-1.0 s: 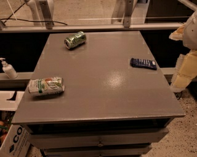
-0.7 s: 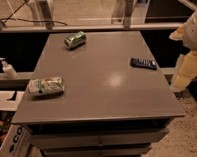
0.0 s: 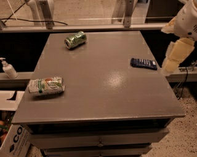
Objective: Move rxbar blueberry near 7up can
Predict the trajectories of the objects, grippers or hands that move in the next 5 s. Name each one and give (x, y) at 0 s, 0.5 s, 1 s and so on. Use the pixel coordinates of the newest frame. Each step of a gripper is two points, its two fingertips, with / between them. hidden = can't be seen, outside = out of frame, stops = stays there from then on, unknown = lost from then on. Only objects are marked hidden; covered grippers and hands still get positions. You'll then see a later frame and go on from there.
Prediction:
blue rxbar blueberry bar: (143, 64) (143, 64) (143, 64) (143, 64) (143, 64) (143, 64) (144, 63) (144, 61) (142, 54) (136, 51) (133, 50)
robot gripper: (165, 75)/(162, 31) (154, 64)/(153, 30) (147, 59)/(146, 32) (146, 68)/(145, 41) (146, 75)/(143, 52) (146, 73)/(143, 56) (146, 70)/(144, 57) (146, 67)/(144, 57) (146, 59)/(143, 50) (140, 56)/(137, 45) (137, 56)/(133, 44)

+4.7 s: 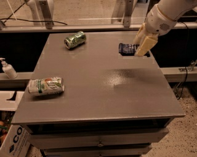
blue rxbar blueberry bar: (134, 50) (132, 50) (122, 57) (108, 65) (94, 74) (88, 78) (83, 82) (79, 85) (78, 84) stops
white and green 7up can: (46, 86) (46, 86) (46, 86) (46, 86) (46, 86) (46, 86) (46, 86) (46, 86) (44, 86) stops
robot gripper: (138, 55)/(135, 43) (136, 56)/(133, 44) (126, 62)/(122, 49) (113, 71)/(108, 57) (99, 79)/(94, 65) (94, 83)/(88, 70) (88, 87)/(82, 74) (83, 89)/(78, 77) (81, 89)/(76, 75) (82, 92)/(73, 69) (91, 94)/(77, 62)

